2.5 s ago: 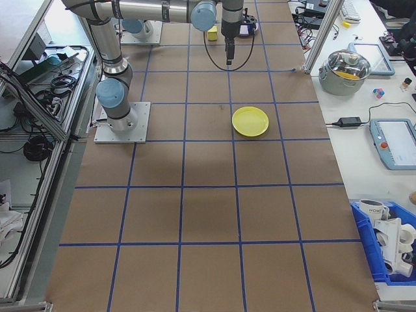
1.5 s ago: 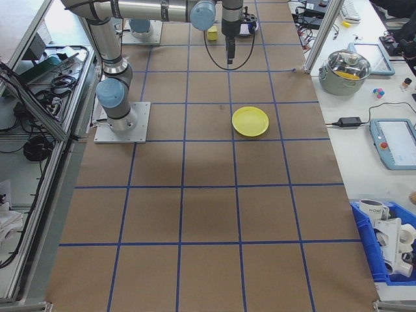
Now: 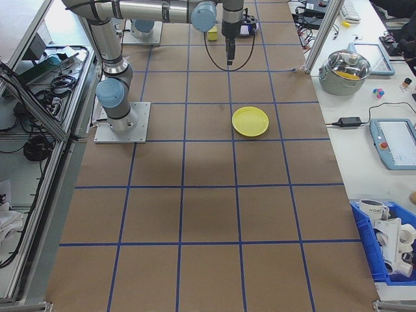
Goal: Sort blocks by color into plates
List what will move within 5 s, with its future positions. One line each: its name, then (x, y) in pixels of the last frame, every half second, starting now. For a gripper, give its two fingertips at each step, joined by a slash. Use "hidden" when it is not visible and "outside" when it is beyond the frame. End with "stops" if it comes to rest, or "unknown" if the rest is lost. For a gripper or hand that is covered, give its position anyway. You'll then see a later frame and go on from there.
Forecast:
left gripper: outside outside outside outside outside outside outside outside (242, 23)/(241, 18) (235, 20)/(234, 15) (229, 17)/(227, 11)

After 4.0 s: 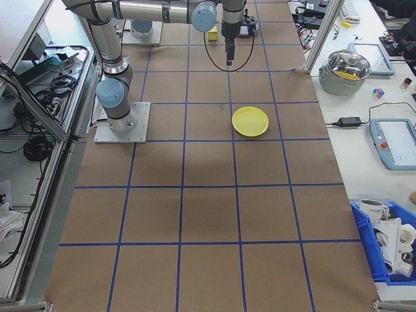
yellow block: (212, 33) (212, 33) (212, 33) (212, 33) (212, 33) (212, 33) (212, 33) (212, 33) (210, 32) (208, 33) (206, 41)
left gripper: (242, 23)/(241, 18) (236, 21)/(234, 15) (229, 18)/(228, 11) (222, 23)/(221, 16) (215, 30)/(214, 23) (214, 33)/(212, 25) (213, 33)/(212, 27) (213, 34)/(211, 29) (211, 33)/(210, 28) (209, 35)/(207, 29) (206, 42)/(206, 37)

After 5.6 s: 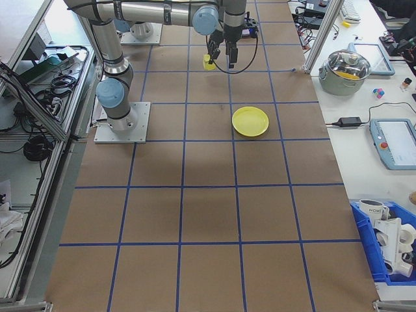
yellow block: (209, 62) (209, 67) (208, 71) (208, 76) (209, 81) stops
left gripper: (211, 64)/(209, 58) (210, 68)/(208, 63) (210, 73)/(207, 67) (211, 75)/(208, 68) (217, 68)/(214, 60) outside outside outside outside outside outside
right gripper: (231, 68)/(231, 60) (231, 69)/(231, 61) (231, 71)/(230, 62) (231, 71)/(230, 63) (231, 71)/(230, 62) (227, 69)/(223, 59) (224, 67)/(216, 56) (221, 67)/(210, 55) (217, 74)/(207, 63) (214, 81)/(204, 70) (213, 83)/(205, 73)

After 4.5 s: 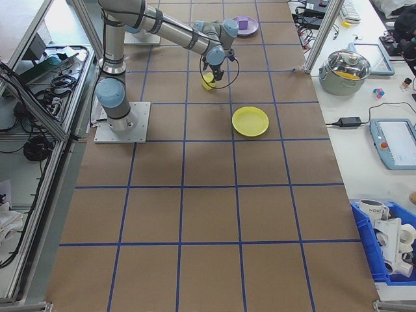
yellow block: (209, 81) (209, 81) (209, 81) (209, 80) (215, 81) (230, 89) (244, 96) (250, 104) (252, 111) (254, 116) (254, 116)
right gripper: (214, 81)/(204, 70) (213, 83)/(205, 72) (212, 84)/(205, 75) (212, 83)/(206, 76) (217, 84)/(211, 76) (231, 92)/(226, 84) (246, 100)/(241, 93) (251, 104)/(245, 96) (254, 108)/(245, 98) (250, 105)/(241, 94) (233, 84)/(229, 74)

